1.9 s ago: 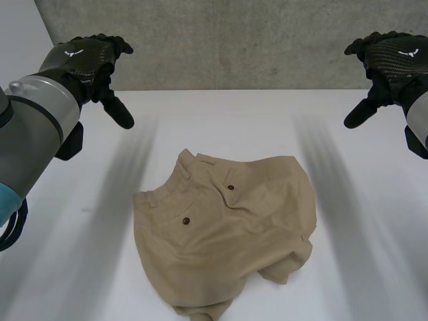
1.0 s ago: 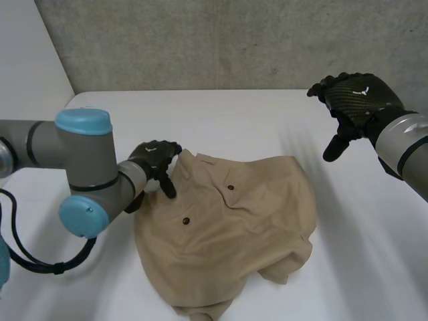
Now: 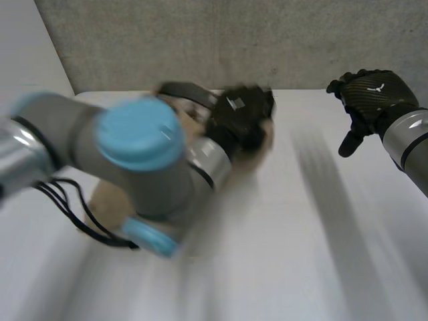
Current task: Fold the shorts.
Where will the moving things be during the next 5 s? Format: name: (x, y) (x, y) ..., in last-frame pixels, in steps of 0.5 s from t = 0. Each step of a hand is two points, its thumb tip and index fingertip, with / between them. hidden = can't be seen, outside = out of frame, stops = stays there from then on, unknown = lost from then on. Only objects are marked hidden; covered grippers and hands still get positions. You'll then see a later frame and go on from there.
khaki shorts: (174, 164) (196, 184) (209, 196) (208, 193) (203, 182) (198, 173) (192, 137) (186, 102) (217, 168) (218, 177) (218, 179)
left robot hand: (257, 143)/(271, 109) (199, 175)/(213, 123) (148, 209)/(160, 150) (121, 252)/(131, 196) (123, 270)/(131, 220) (129, 242)/(127, 211) (128, 178)/(130, 148) (127, 114)/(132, 85) (145, 213)/(157, 184) (137, 235)/(150, 200) (135, 239)/(149, 203)
right robot hand: (343, 154)/(328, 90) (328, 167)/(303, 106) (301, 188)/(270, 136) (267, 201)/(241, 170) (253, 160)/(242, 143) (245, 157)/(235, 138) (258, 137)/(245, 114) (270, 117)/(254, 90) (288, 225)/(267, 195) (304, 221)/(279, 182) (296, 220)/(276, 195)

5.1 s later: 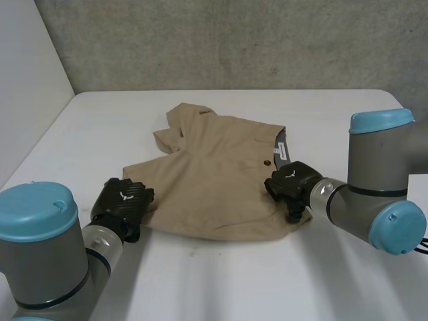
khaki shorts: (218, 179) (215, 183) (213, 160) (217, 169) (243, 147) (244, 68) (225, 146) (231, 198) (233, 203) stops
left robot hand: (135, 239)/(149, 203) (131, 238)/(144, 206) (116, 194)/(131, 158) (111, 137)/(125, 100) (153, 173)/(167, 146) outside (171, 197)/(180, 174) (139, 284)/(163, 254) (147, 185)/(174, 130) (151, 181)/(175, 138) (154, 177)/(175, 146)
right robot hand: (293, 220)/(275, 199) (306, 229)/(296, 213) (322, 178)/(311, 159) (338, 135)/(326, 113) (325, 174)/(311, 153) outside (300, 183)/(289, 161) (335, 254)/(304, 224) (348, 256)/(318, 225) (346, 259)/(317, 228) (345, 261)/(315, 231)

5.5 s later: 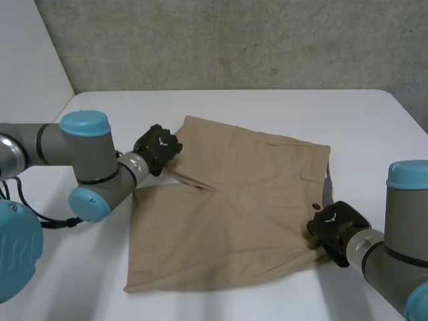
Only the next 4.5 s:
khaki shorts: (233, 207) (233, 205) (233, 203) (235, 197) (241, 148) (243, 151) (245, 153) (247, 155) (249, 164) (250, 173)
left robot hand: (158, 173)/(176, 153) (144, 181)/(166, 141) (142, 266)/(163, 211) (139, 248)/(150, 221) (177, 111)/(187, 87) (167, 141)/(177, 105) (158, 171)/(167, 124) (148, 201)/(157, 142) (173, 172)/(183, 113) (198, 143)/(209, 83)
right robot hand: (343, 264)/(314, 234) (337, 248)/(315, 217) (332, 233)/(316, 205) (332, 230)/(316, 204) (323, 133)/(316, 108) (326, 148)/(320, 125) (329, 164)/(324, 142) (332, 179)/(328, 159) (300, 163)/(289, 126) (267, 148)/(250, 93)

